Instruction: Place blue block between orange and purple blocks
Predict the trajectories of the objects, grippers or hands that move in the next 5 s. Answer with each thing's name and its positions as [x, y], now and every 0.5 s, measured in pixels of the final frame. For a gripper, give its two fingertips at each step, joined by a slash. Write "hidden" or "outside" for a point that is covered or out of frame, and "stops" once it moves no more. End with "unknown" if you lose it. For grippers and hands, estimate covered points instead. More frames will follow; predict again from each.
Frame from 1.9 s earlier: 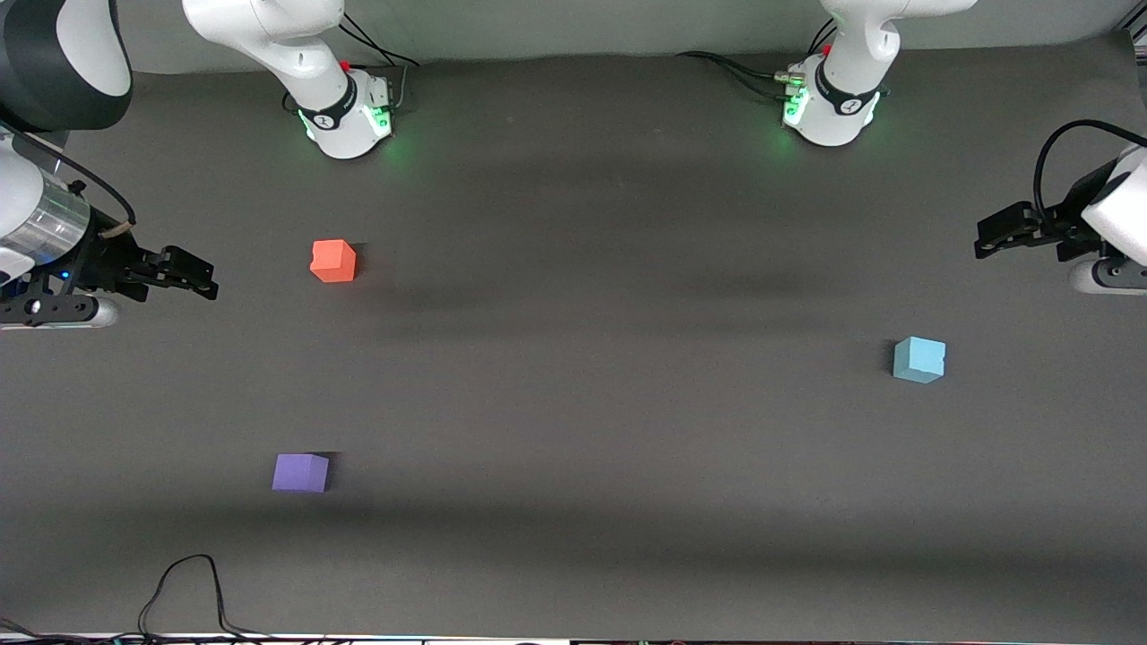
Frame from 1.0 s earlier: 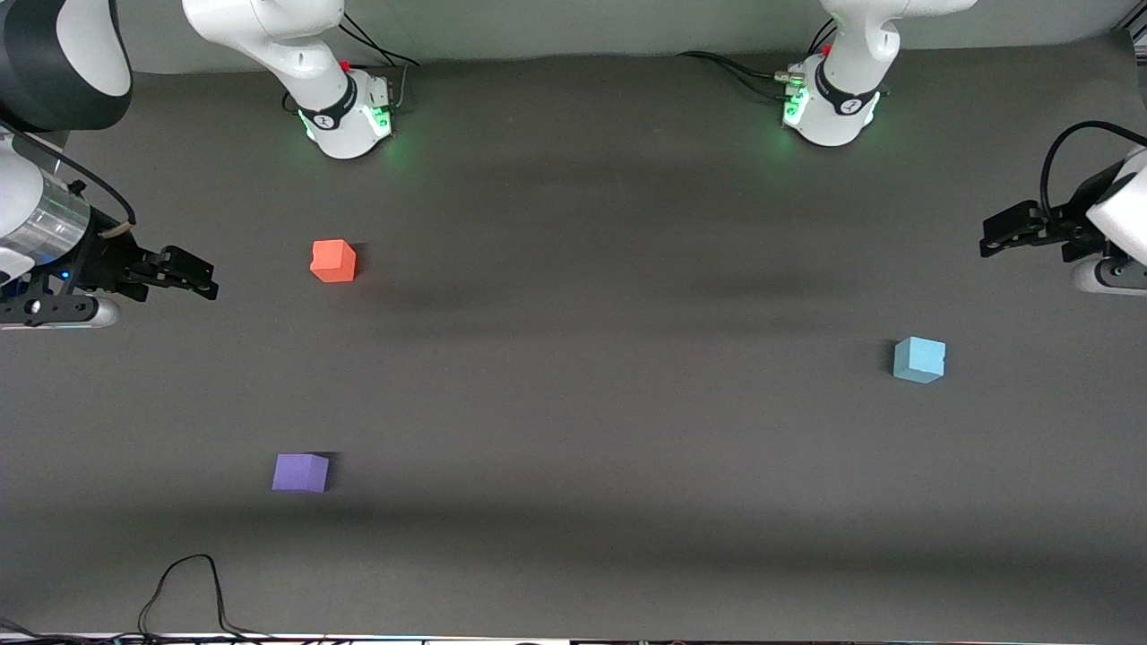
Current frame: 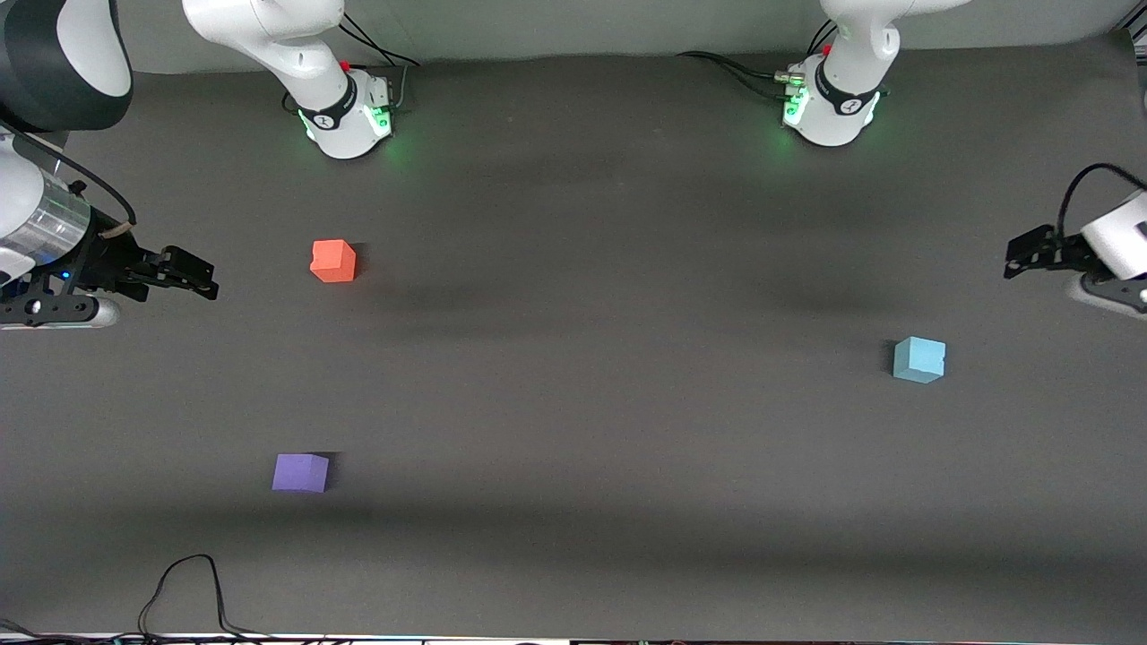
light blue block: [919, 360] [919, 360] [919, 360] [919, 360] [919, 360] [926, 360] [870, 347] [790, 331] hidden hidden hidden
robot's left gripper: [1011, 272]/[1082, 292] [949, 315]/[1009, 334] [915, 331]/[969, 349] [901, 347]/[952, 364] [896, 355]/[945, 371] [909, 364]/[938, 374] [902, 350]/[934, 356] [698, 313]/[729, 313] [567, 293]/[594, 291] [537, 287]/[562, 286] [528, 295]/[570, 294]

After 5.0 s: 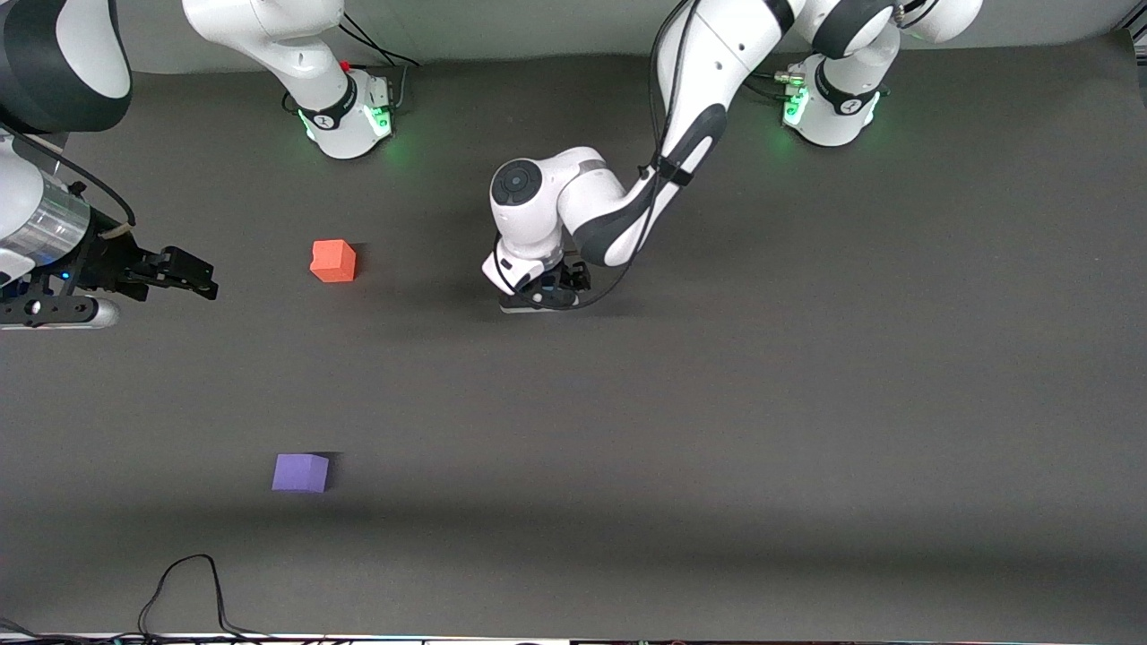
light blue block: hidden hidden [552, 288] [552, 288] [552, 288] [552, 288] [525, 296] [436, 321] [346, 347] [323, 357] [326, 358]
robot's left gripper: [528, 297]/[572, 295] [604, 309]/[661, 306] [860, 306]/[929, 308] [1023, 263]/[1098, 270] [1019, 238]/[1099, 246] [997, 240]/[1077, 250] [993, 244]/[1073, 254] [992, 246]/[1072, 257] [993, 248]/[1073, 259] [992, 256]/[1071, 266] [987, 262]/[1067, 273]
robot's right gripper: [149, 294]/[212, 293] [170, 297]/[234, 292] [342, 295]/[403, 278] [506, 299]/[558, 289] [531, 303]/[576, 295] [529, 297]/[569, 291] [491, 314]/[519, 312] [324, 352]/[356, 349] [297, 361]/[325, 359] [311, 364]/[336, 362] [303, 366]/[344, 363]

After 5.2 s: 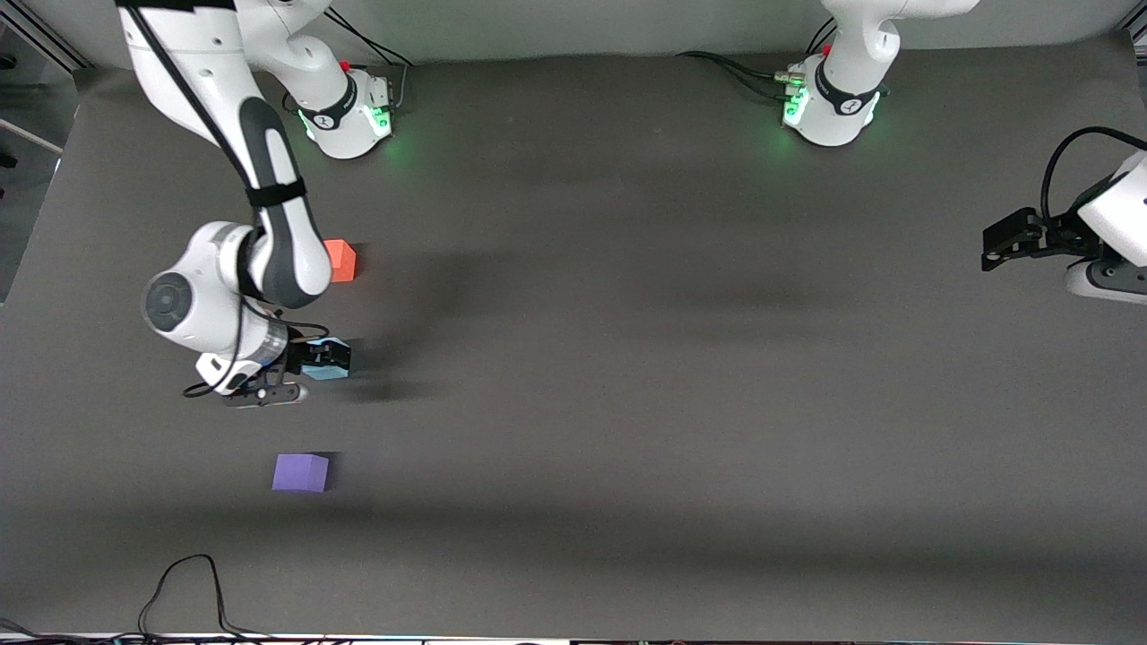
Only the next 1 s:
robot's right gripper: [299, 368]/[345, 364] [213, 350]/[265, 342] [155, 319]/[216, 306]

